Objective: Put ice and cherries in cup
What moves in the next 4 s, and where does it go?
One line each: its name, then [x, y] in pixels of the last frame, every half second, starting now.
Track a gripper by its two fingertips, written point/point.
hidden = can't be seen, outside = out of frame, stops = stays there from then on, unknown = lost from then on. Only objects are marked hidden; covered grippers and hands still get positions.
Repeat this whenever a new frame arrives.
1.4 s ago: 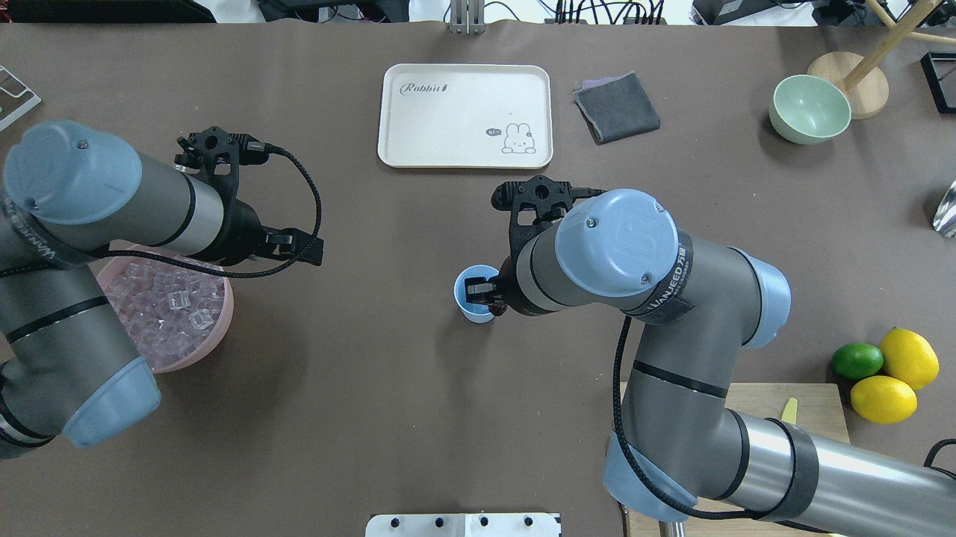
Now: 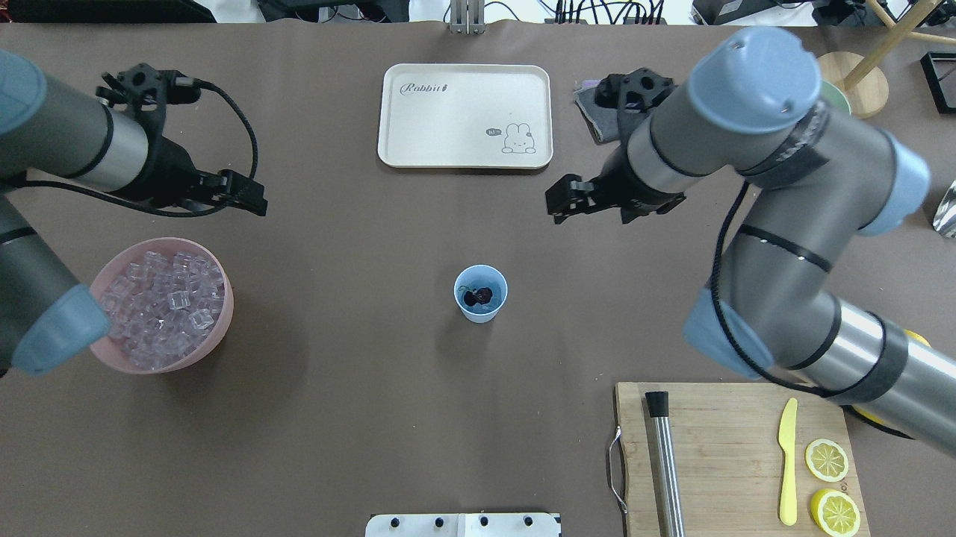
robot's left gripper: [197, 203]/[254, 206] outside/[57, 170] outside outside outside outside outside outside outside
robot's right gripper: [568, 211]/[629, 210] [829, 159]/[887, 148] outside outside outside outside outside outside outside

